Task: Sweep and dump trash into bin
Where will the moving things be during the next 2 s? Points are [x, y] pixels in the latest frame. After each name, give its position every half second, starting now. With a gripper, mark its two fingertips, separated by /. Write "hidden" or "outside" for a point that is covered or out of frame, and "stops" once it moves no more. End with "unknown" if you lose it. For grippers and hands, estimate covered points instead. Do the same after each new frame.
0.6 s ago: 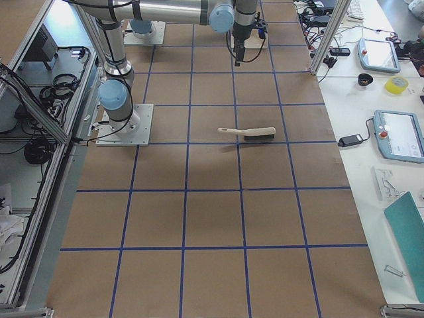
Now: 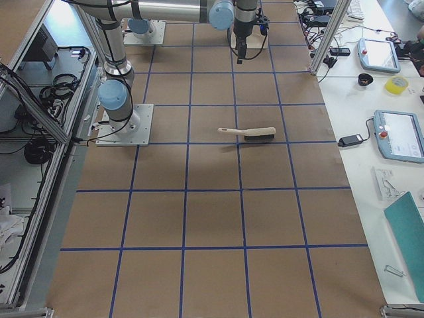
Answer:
robot's left gripper: outside outside outside/[248, 0] outside/[237, 5] outside/[233, 6]

